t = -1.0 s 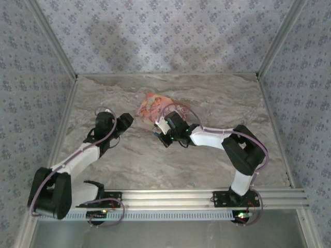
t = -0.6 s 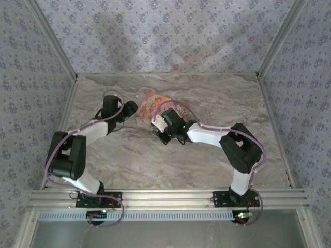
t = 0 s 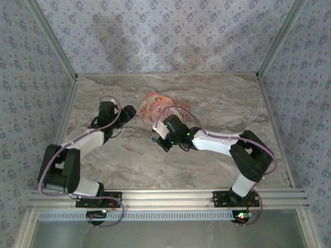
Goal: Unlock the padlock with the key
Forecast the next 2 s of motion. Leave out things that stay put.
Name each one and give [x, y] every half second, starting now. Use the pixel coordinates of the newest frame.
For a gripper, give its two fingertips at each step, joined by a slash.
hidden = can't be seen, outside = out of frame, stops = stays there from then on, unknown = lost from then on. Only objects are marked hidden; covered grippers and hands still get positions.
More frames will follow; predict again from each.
blue padlock with keys: [155, 139] [162, 147] [167, 153] stops
robot's left gripper: [129, 115]/[134, 110] [122, 127]/[128, 121] [113, 133]/[126, 125] [88, 121]/[107, 116] [92, 122]/[109, 118]
robot's right gripper: [158, 141]/[158, 140] [166, 151]/[167, 151] [174, 142]/[188, 134] [217, 118]/[236, 120] [230, 112]/[249, 116]

